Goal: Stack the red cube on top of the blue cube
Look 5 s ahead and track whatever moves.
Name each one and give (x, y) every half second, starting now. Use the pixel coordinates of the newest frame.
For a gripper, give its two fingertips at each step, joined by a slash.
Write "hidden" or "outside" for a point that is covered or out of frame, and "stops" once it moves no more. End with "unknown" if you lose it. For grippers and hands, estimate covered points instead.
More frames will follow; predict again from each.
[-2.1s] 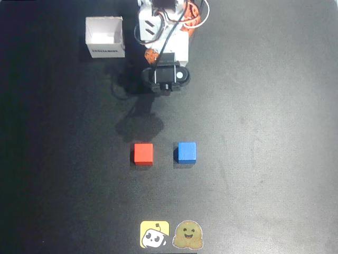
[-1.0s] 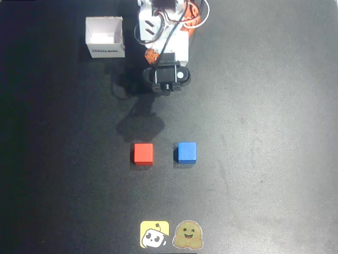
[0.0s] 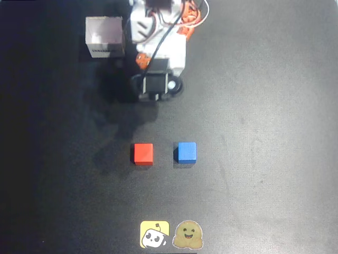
red cube: (144, 154) (144, 154) (144, 154) (144, 154) (144, 154) hidden hidden (174, 134) (189, 133) (189, 142) (189, 147)
orange and white gripper: (157, 92)/(163, 93) (140, 117)/(154, 118) (130, 136)/(150, 138) (131, 147)/(153, 149) (132, 155)/(155, 157) (135, 151)/(154, 153) (141, 145)/(158, 146) (166, 134)/(183, 134) (181, 135)/(198, 133) (181, 143)/(198, 141) (180, 149)/(198, 147)

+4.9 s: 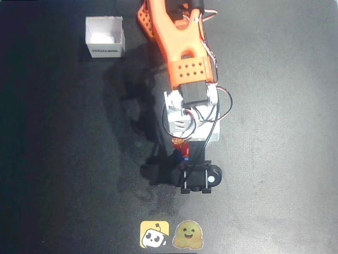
red cube: (189, 147) (186, 150) (185, 151) (186, 151) (187, 152) (187, 155) (187, 155) hidden (187, 155) stops
orange and white gripper: (181, 149)/(198, 147) (178, 151)/(195, 150) (176, 152)/(194, 151) (177, 152)/(195, 151) (177, 153)/(196, 151) (170, 156)/(197, 153) (166, 157)/(197, 153) (174, 139)/(189, 140) (171, 119)/(176, 119) (168, 100)/(173, 100) (167, 95)/(171, 95)

